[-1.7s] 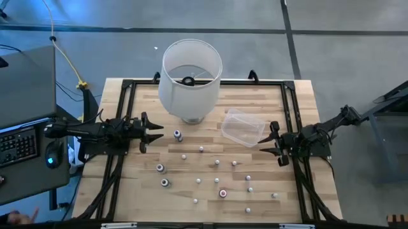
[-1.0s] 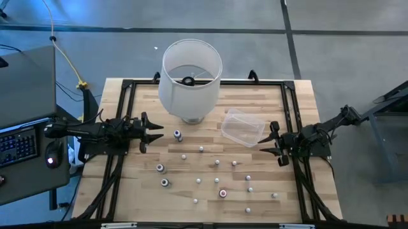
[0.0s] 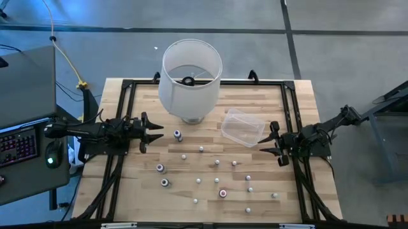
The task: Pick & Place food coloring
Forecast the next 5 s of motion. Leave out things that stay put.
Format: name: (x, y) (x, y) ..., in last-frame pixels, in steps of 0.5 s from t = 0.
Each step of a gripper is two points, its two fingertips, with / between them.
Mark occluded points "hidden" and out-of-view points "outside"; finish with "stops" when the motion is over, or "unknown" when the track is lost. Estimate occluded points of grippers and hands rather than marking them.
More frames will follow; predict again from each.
robot's left gripper: (164, 129)/(164, 135) (164, 129)/(164, 135) (161, 122)/(161, 129) (170, 127)/(171, 133) (177, 131)/(178, 136) (176, 130)/(178, 135) (176, 127)/(178, 133) (177, 129)/(177, 131) (177, 131)/(178, 132) (176, 128)/(178, 133) (180, 127)/(181, 133)
robot's right gripper: (259, 150)/(258, 143) (259, 150)/(258, 143) (259, 150)/(258, 143) (259, 150)/(258, 143) (263, 146)/(262, 140) (261, 134)/(261, 128) (243, 134)/(244, 128) (230, 132)/(231, 126) stops

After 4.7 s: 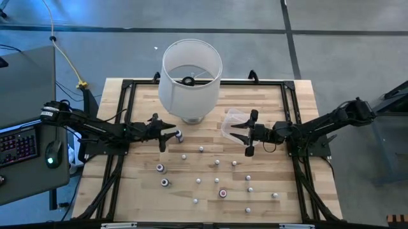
blue food coloring bottle: (179, 136) (180, 137) (182, 135) (189, 137) (204, 141) (224, 137) (229, 131) (233, 125) stops
robot's left gripper: (176, 127)/(178, 133) (182, 129)/(183, 135) (185, 129)/(186, 131) (193, 131)/(193, 132) (209, 136)/(209, 136) (230, 134)/(230, 134) (240, 131)/(240, 131) (236, 122)/(237, 123) (236, 122)/(237, 125) (226, 132)/(228, 137) (176, 138)/(177, 142)
robot's right gripper: (230, 133)/(231, 127) (230, 133)/(231, 126) (229, 133)/(230, 127) (229, 134)/(230, 127) (229, 134)/(230, 127) (233, 127)/(235, 120) (244, 127)/(246, 120) (244, 130)/(246, 123) (244, 130)/(246, 123) (241, 126)/(243, 120) (229, 116)/(233, 113)

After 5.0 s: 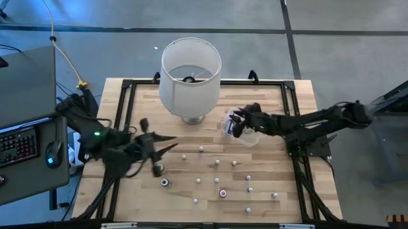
blue food coloring bottle: (230, 125) hidden hidden hidden (233, 130) (235, 130) (240, 135) (245, 137) (245, 137) (246, 136) (249, 135)
clear plastic container: (244, 127) (242, 128) (243, 128) (243, 128) (244, 129) (248, 129) (251, 132) stops
robot's left gripper: (176, 138)/(177, 142) (160, 141)/(161, 146) stops
robot's right gripper: (229, 116)/(233, 113) (228, 121)/(233, 118) (233, 121)/(238, 121) (232, 121)/(237, 121) (231, 133)/(236, 132) (236, 134)/(240, 131) (240, 137)/(242, 133) (240, 129)/(243, 125) (239, 134)/(243, 128) stops

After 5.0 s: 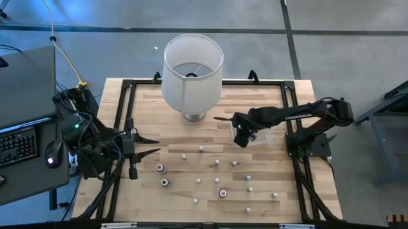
blue food coloring bottle: (249, 135) (244, 122) (238, 129) (229, 130) stops
clear plastic container: (251, 130) (251, 131) (250, 131) (248, 129) (246, 130) (245, 130) stops
robot's left gripper: (160, 143)/(161, 148) (160, 143)/(161, 148) (160, 143)/(161, 148) (160, 143)/(161, 148) (160, 143)/(161, 148) (161, 144)/(161, 149) (161, 144)/(161, 149) (154, 149)/(154, 154) (160, 160)/(160, 164) (154, 181)/(152, 185) (152, 176)/(150, 180)
robot's right gripper: (240, 133)/(242, 128) (239, 122)/(244, 117) (231, 132)/(234, 127) (226, 125)/(230, 121) (223, 127)/(226, 122) (221, 128)/(225, 121) (223, 123)/(227, 116) (211, 162)/(210, 153) (215, 190)/(211, 181) (218, 200)/(214, 191) (218, 200)/(215, 191)

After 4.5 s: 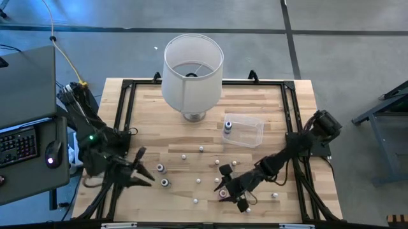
red food coloring bottle: (222, 193) (221, 190) (220, 188) (219, 186) hidden hidden hidden hidden (231, 135) (232, 136) (233, 138)
robot's left gripper: (154, 181)/(152, 185) (152, 176)/(150, 180) (152, 175)/(150, 179) (152, 175)/(150, 179) (152, 175)/(150, 179) (153, 174)/(151, 178) (152, 174)/(150, 178) (153, 172)/(152, 176) (155, 164)/(154, 169) stops
robot's right gripper: (218, 200)/(214, 191) (218, 200)/(215, 191) (219, 196)/(217, 189) (212, 181)/(211, 175) (225, 130)/(228, 127) (222, 125)/(226, 122) (221, 126)/(225, 121) (211, 132)/(214, 126) (224, 140)/(227, 134) (245, 136)/(248, 131) (241, 144)/(243, 138)

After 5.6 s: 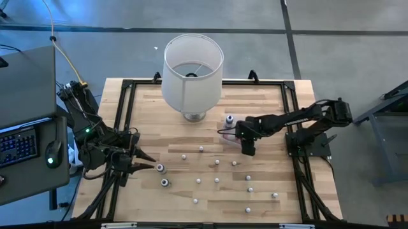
blue food coloring bottle: (229, 122) (225, 123) (224, 123) (224, 123) (224, 123) (223, 123) (222, 120) (219, 121) stops
red food coloring bottle: (233, 138) (227, 139) (229, 139) (235, 138) hidden hidden (234, 132) (231, 132) (226, 125) (224, 121) (224, 120)
clear plastic container: (241, 131) (236, 132) (235, 133) (235, 133) (234, 133) (234, 133) (234, 132) (230, 132) stops
robot's right gripper: (242, 143)/(243, 138) (238, 144)/(238, 143) (234, 137)/(234, 136) (232, 136)/(233, 135) (232, 138)/(233, 133) (230, 132)/(233, 126) (234, 136)/(236, 131) (227, 135)/(229, 131) (223, 129)/(225, 125) (222, 121)/(226, 118) (220, 121)/(225, 116)

